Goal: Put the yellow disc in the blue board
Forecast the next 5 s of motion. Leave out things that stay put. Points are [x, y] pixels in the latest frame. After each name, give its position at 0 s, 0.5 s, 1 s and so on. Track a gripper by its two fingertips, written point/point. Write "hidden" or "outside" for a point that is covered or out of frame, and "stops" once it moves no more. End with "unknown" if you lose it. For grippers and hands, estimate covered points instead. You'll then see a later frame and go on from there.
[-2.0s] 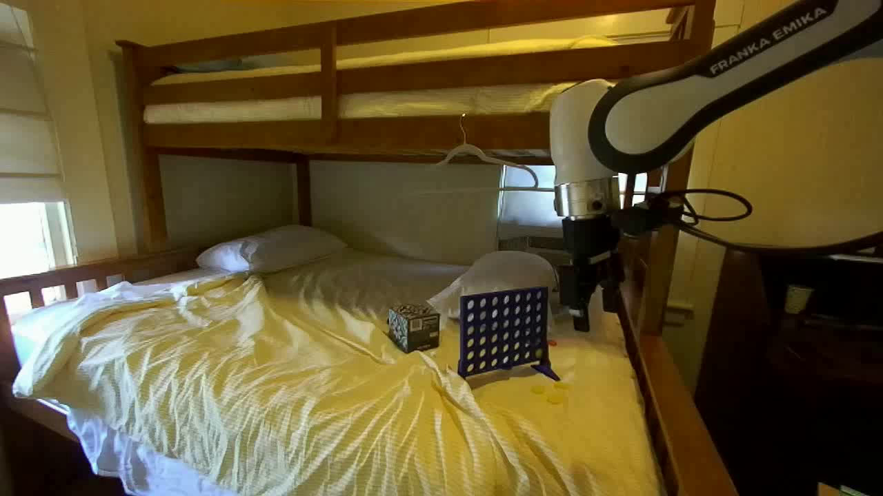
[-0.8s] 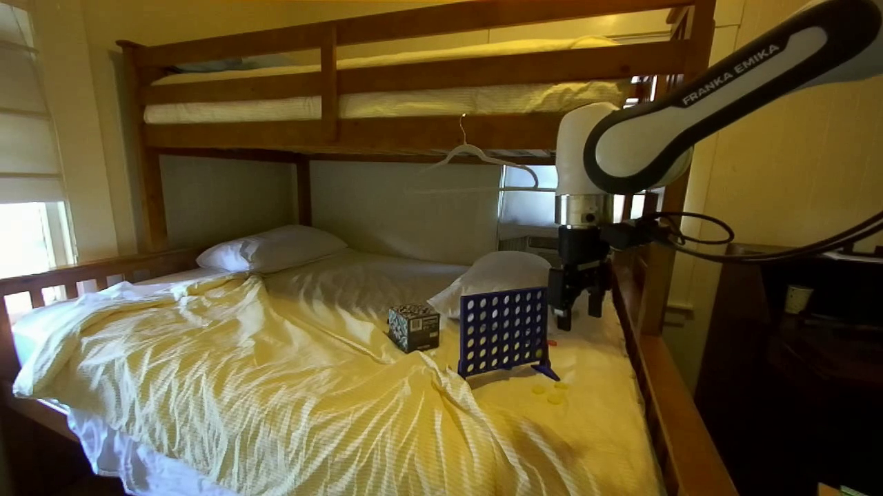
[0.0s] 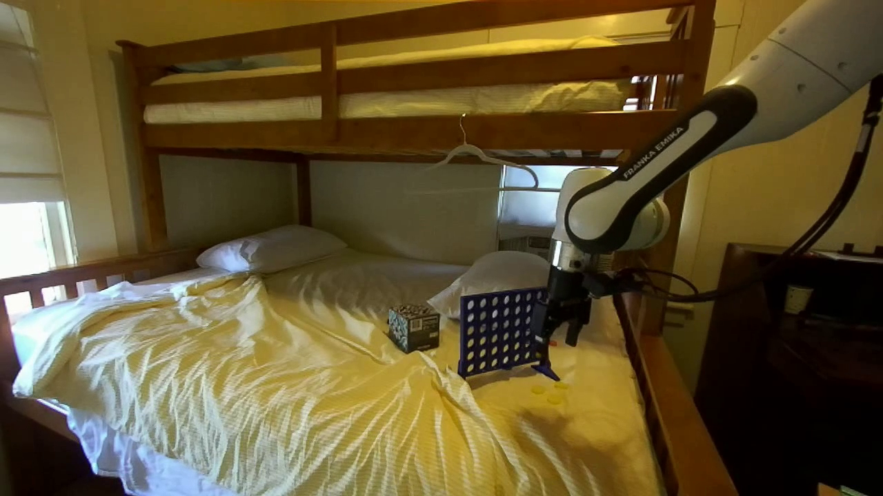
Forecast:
gripper: [569, 344]/[542, 353] [569, 345]/[541, 353] [569, 354]/[541, 362] [568, 365]/[542, 376] [570, 376]/[546, 390] [567, 382]/[543, 396] [563, 385]/[540, 398] [559, 388]/[538, 401] [552, 397]/[543, 403] [551, 397]/[543, 402] [558, 391]/[539, 404]

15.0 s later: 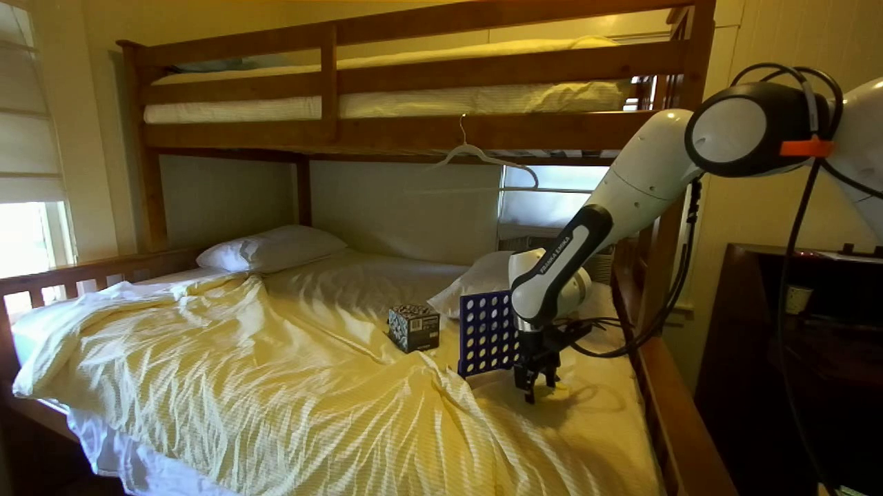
gripper: [551, 386]/[532, 401] [545, 390]/[530, 403] [541, 393]/[530, 403] [542, 393]/[532, 403] [545, 395]/[536, 405] [542, 399]/[536, 406] [537, 400]/[536, 401] [538, 399]/[536, 401] [536, 398]/[534, 399] [532, 396]/[531, 397] [538, 388]/[536, 389]

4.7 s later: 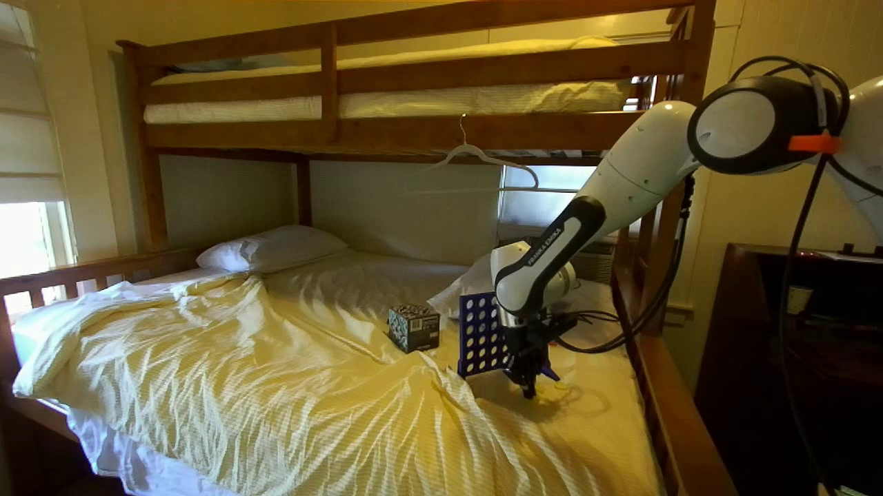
yellow disc: [534, 400] [544, 388] [554, 375] [557, 358] [557, 332] [556, 311] [552, 298] [548, 294] [545, 286] [543, 283] [541, 281]
gripper: [532, 395]/[530, 396] [543, 383]/[540, 384] [552, 371]/[550, 371] [557, 353]/[554, 353] [558, 328]/[555, 327] [558, 306]/[554, 305] [553, 295]/[551, 293] [551, 290]/[548, 288] [547, 283]/[545, 281] [544, 274]/[541, 272] [540, 278]/[538, 276]

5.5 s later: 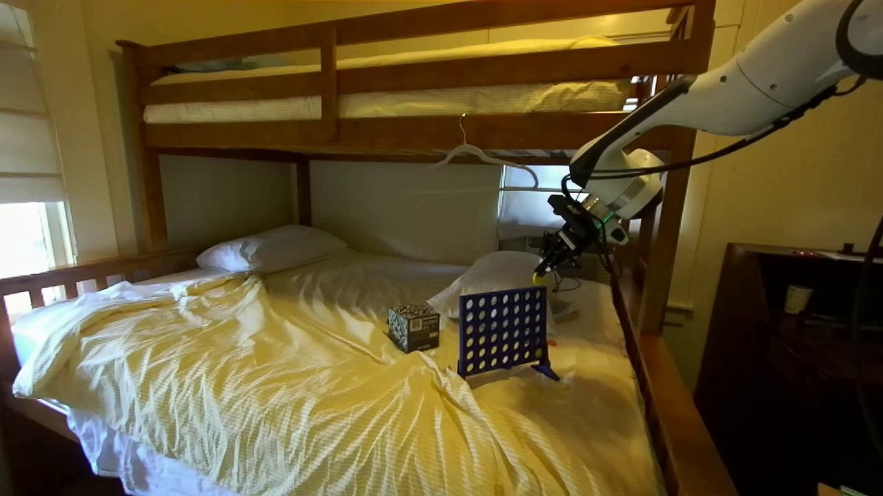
yellow disc: [538, 278] [535, 280] [532, 282] [529, 283] [528, 284] [526, 286] [525, 300] [525, 335] [526, 355] stops
gripper: [540, 276]/[538, 274] [537, 277]/[535, 275] [533, 279]/[532, 277] [531, 280]/[530, 278] [530, 281]/[529, 279] [528, 282]/[527, 280] [526, 286]/[525, 284] [529, 289]/[522, 278] [534, 285]/[521, 261] [541, 281]/[522, 256] [573, 290]/[541, 270]

